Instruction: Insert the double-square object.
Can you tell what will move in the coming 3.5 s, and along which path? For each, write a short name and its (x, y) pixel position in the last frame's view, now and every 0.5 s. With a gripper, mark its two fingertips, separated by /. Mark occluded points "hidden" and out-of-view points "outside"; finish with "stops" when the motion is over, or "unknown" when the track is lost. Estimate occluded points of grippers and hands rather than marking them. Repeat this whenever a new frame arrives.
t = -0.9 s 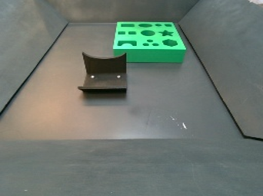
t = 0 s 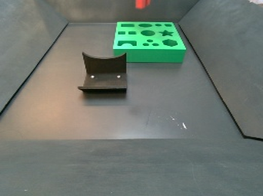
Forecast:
red double-square peg: (143, 1) (139, 1) (134, 2) (131, 6) (129, 9) (128, 13) (128, 18) (127, 22)
robot gripper: outside outside outside outside (125, 1)/(126, 0) (125, 4)/(126, 3) (124, 10)/(125, 8) (124, 15)/(125, 12)

